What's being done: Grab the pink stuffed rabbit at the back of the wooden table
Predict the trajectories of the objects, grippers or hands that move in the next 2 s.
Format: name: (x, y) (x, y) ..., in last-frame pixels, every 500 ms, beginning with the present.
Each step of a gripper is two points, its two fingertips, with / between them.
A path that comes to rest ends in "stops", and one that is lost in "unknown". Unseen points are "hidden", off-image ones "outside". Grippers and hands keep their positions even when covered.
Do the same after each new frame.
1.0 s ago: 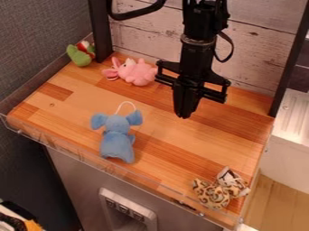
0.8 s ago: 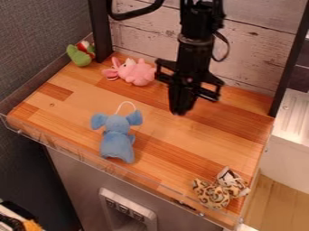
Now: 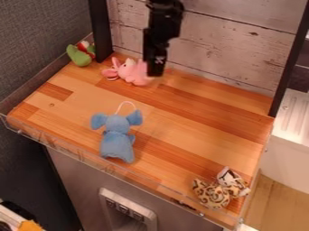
pink stuffed rabbit: (133, 72) (133, 73) (132, 73) (136, 70) (139, 68)
black robot gripper: (154, 63)/(155, 74) (139, 52)/(134, 71) (130, 62)/(129, 81) (128, 70)/(127, 82) (129, 74)/(127, 79)

